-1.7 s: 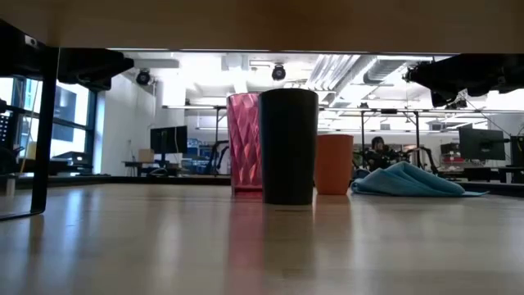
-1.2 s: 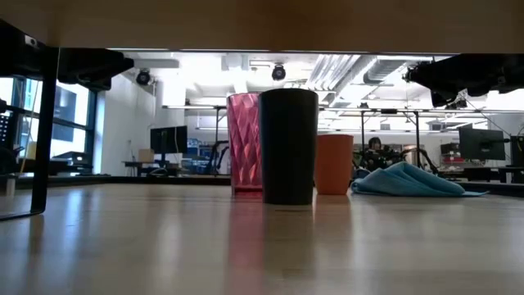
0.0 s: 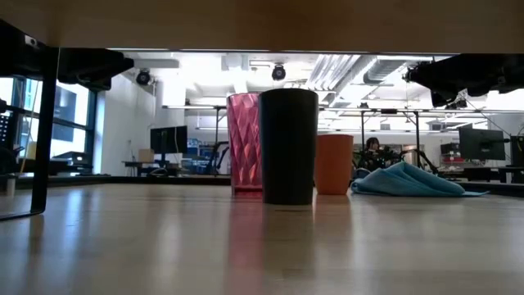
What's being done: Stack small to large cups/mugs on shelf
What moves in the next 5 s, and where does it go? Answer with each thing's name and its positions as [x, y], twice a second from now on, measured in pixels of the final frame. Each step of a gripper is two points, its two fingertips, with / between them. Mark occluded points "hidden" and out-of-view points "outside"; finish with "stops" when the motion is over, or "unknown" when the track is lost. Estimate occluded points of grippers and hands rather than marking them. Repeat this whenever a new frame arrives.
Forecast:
left gripper: [133, 63]/[123, 57] [135, 64]/[126, 57] [135, 64]/[126, 57] [130, 55]/[122, 42] [123, 45]/[118, 26] [118, 39]/[113, 16] [114, 29]/[109, 8] [117, 35]/[112, 13] [120, 41]/[114, 19] [121, 44]/[115, 22] [122, 45]/[116, 23]
right gripper: [407, 75]/[414, 70] [407, 75]/[414, 70] [407, 75]/[414, 70] [407, 69]/[413, 60] [407, 64]/[411, 52] [405, 49]/[410, 35] outside outside [349, 101]/[345, 96] [346, 111]/[343, 107] [341, 129]/[341, 125]

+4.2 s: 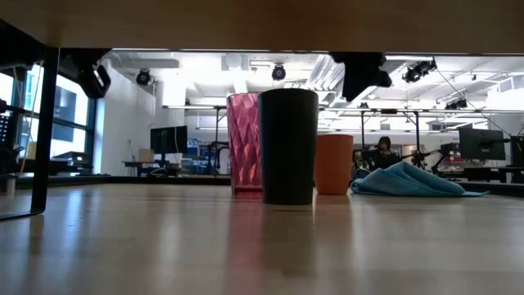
small orange cup: [333, 164] [333, 164] [333, 164] [333, 164] [333, 164] [334, 164] [337, 153] [345, 96] [357, 45] hidden hidden
left gripper: [120, 43]/[115, 21] [121, 44]/[116, 22] [122, 45]/[117, 23] [124, 46]/[118, 24] [126, 47]/[120, 25] [127, 47]/[120, 25] [130, 49]/[122, 26] [133, 50]/[125, 28] stops
right gripper: [349, 101]/[345, 96] [344, 118]/[343, 114] [339, 136]/[341, 133] [337, 145]/[340, 143] [336, 146]/[339, 144] [336, 151]/[338, 148] [343, 138]/[344, 137] [349, 81]/[351, 79] [363, 30]/[365, 28] outside outside

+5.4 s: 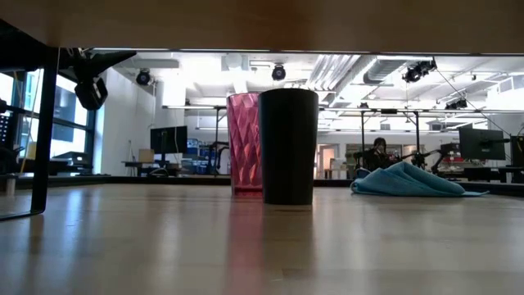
left gripper: [136, 52]/[128, 30] [136, 52]/[128, 30] [136, 53]/[128, 31] [136, 58]/[128, 35] [136, 58]/[128, 35] [136, 58]/[128, 35] [136, 59]/[128, 36] [136, 61]/[128, 38] [133, 59]/[126, 36] [149, 38]/[146, 16] [201, 42]/[204, 19]

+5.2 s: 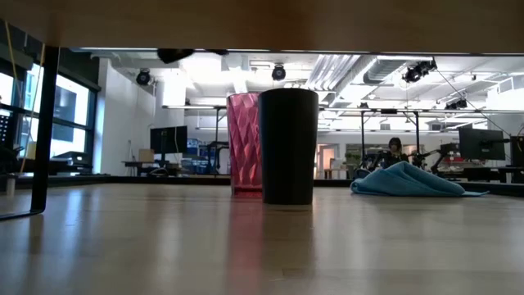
tall black cup: [288, 146] [288, 146] [288, 146] [288, 146] [288, 146] [288, 146] [290, 144] [291, 143] [291, 125] [289, 93] [282, 32]
left gripper: [227, 53]/[233, 29] [255, 69]/[269, 56] [260, 66]/[274, 49] [257, 70]/[273, 56] [252, 90]/[270, 79] [253, 98]/[272, 90] [256, 106]/[275, 98] [261, 107]/[271, 102] [260, 86]/[265, 84] [254, 56]/[259, 53] outside

